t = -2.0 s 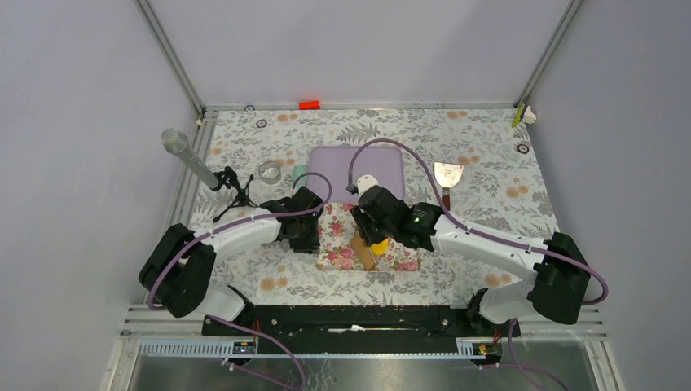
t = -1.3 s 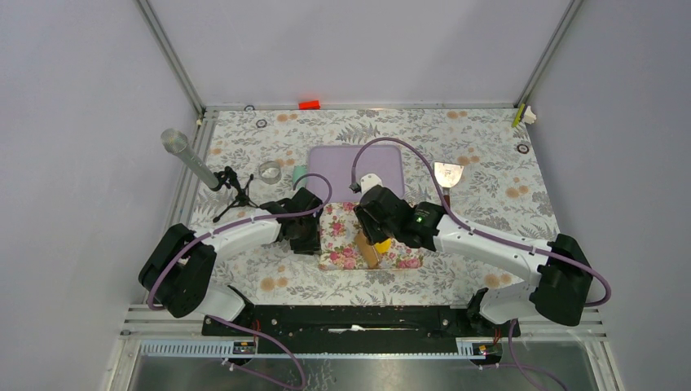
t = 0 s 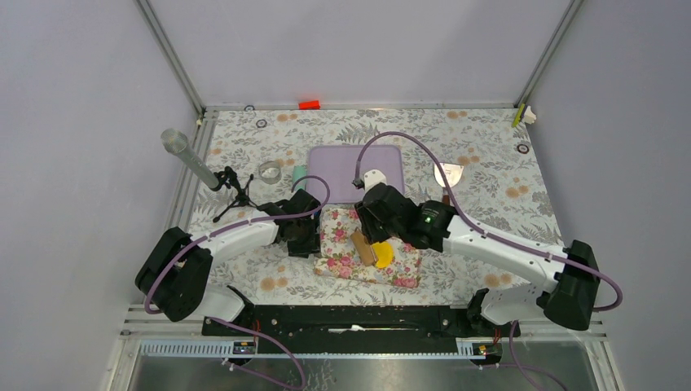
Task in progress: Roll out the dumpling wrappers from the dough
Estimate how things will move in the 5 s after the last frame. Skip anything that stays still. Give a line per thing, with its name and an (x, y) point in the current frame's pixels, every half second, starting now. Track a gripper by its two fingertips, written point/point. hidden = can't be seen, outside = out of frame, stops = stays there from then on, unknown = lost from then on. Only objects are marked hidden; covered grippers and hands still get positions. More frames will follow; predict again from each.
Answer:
wooden dough roller: (366, 241) (359, 239) (366, 231) (372, 226) (377, 230) (381, 235) stops
robot's right gripper: (364, 230)/(372, 225) (354, 227)/(363, 222) (362, 218)/(370, 214) (369, 213)/(378, 210) (369, 208)/(378, 205) (380, 215)/(388, 210) (378, 222)/(386, 218) (371, 218)/(379, 214) (375, 224)/(383, 220) (383, 216)/(392, 212) (380, 220)/(388, 217)

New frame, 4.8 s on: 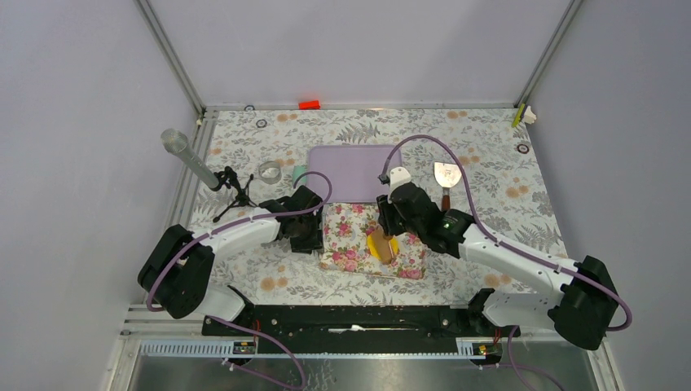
wooden dough roller: (385, 238) (378, 241) (379, 241) (383, 206) (365, 201) (361, 200) (359, 202) (358, 201) (349, 213) stops
robot's left gripper: (311, 251)/(322, 250) (311, 251)/(322, 250) (311, 242)/(323, 241) (307, 224)/(333, 216) (332, 226)/(344, 214) (347, 219)/(355, 205) (364, 208)/(367, 199) (365, 208)/(367, 202) (353, 219)/(356, 217) stops
robot's right gripper: (381, 220)/(389, 216) (375, 220)/(383, 217) (375, 221)/(384, 217) (393, 187)/(400, 186) (387, 181)/(390, 182) (382, 178)/(384, 180) (381, 180)/(383, 182) (373, 186)/(379, 189) (372, 213)/(374, 214) stops

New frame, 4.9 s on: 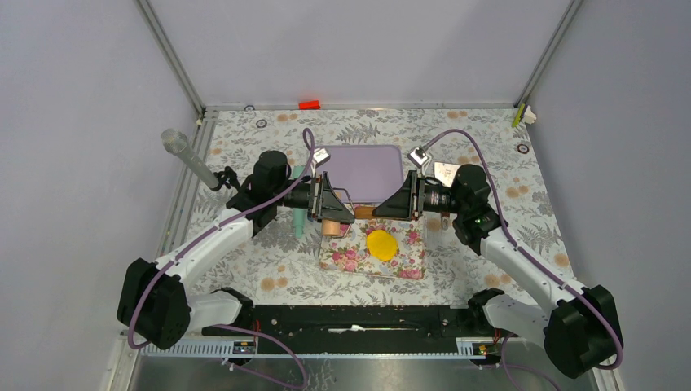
wooden dough roller: (348, 214) (348, 214) (349, 214) (361, 214) (391, 229) (397, 240) (399, 241) (409, 238) (407, 237) (400, 235) (410, 241)
robot's left gripper: (353, 221)/(355, 219) (353, 221)/(355, 219) (353, 221)/(355, 218) (332, 214)/(348, 211) (304, 232)/(330, 229) (306, 246)/(331, 244) (311, 249)/(335, 247) (311, 249)/(335, 247) (317, 248)/(336, 247) (337, 246)/(338, 246) (329, 251)/(330, 251)
robot's right gripper: (372, 212)/(373, 213) (372, 212)/(372, 213) (371, 213)/(372, 215) (382, 213)/(386, 215) (400, 224)/(408, 227) (405, 234)/(413, 237) (407, 237)/(415, 242) (418, 234)/(426, 238) (414, 234)/(422, 238) (408, 232)/(416, 236) (416, 236)/(424, 240)

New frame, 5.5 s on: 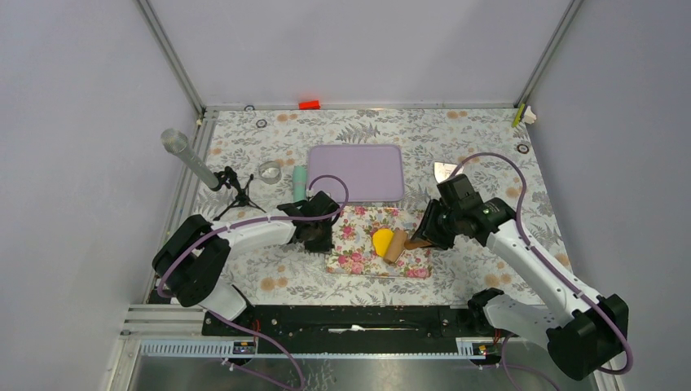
yellow dough: (388, 244) (388, 244) (389, 243) (389, 243) (390, 242) (388, 241) (383, 240) (386, 241) (397, 249) (404, 258) (405, 259)
floral tray: (378, 242) (378, 242) (378, 242) (378, 242) (378, 242) (377, 241) (375, 240) (376, 241) (375, 248) (371, 253) (369, 254)
robot's right gripper: (412, 240)/(420, 244) (410, 242)/(418, 247) (414, 245)/(422, 250) (415, 246)/(423, 251) (418, 246)/(425, 251) (415, 245)/(423, 250) (410, 242)/(417, 247) (409, 240)/(416, 245) (423, 247)/(431, 252) (413, 241)/(422, 244) (390, 234)/(399, 235)

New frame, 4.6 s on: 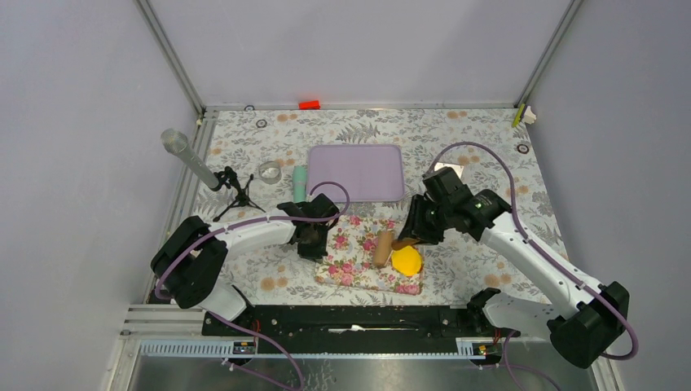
wooden dough roller: (393, 245) (401, 231) (429, 233) (429, 248) (421, 241) (421, 228) (419, 229) (409, 233) (394, 231) (396, 234) (425, 247)
robot's right gripper: (400, 239)/(408, 241) (406, 226)/(415, 227) (429, 230)/(440, 229) (428, 242)/(438, 241) (405, 244)/(415, 242) (406, 225)/(416, 223) (419, 218)/(429, 216) (411, 226)/(421, 225) (395, 230)/(404, 228) (399, 233)/(409, 232) (425, 248)/(435, 246)

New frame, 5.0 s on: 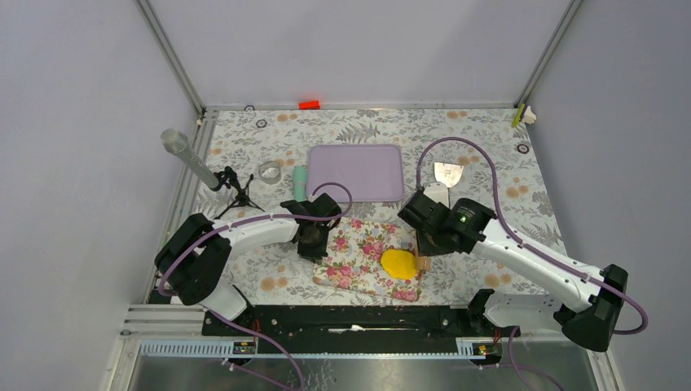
wooden dough roller: (425, 247) (421, 240) (419, 239) (417, 238) (415, 242) (416, 251) (416, 260) (418, 265) (408, 258) (399, 251) (399, 248)
robot's right gripper: (425, 248)/(435, 246) (420, 237)/(430, 235) (413, 233)/(423, 232) (414, 236)/(424, 235) (408, 239)/(418, 237) (396, 236)/(406, 234) (411, 245)/(421, 246) (421, 261)/(430, 265) (416, 259)/(425, 263) (401, 248)/(409, 253) (412, 238)/(421, 241)

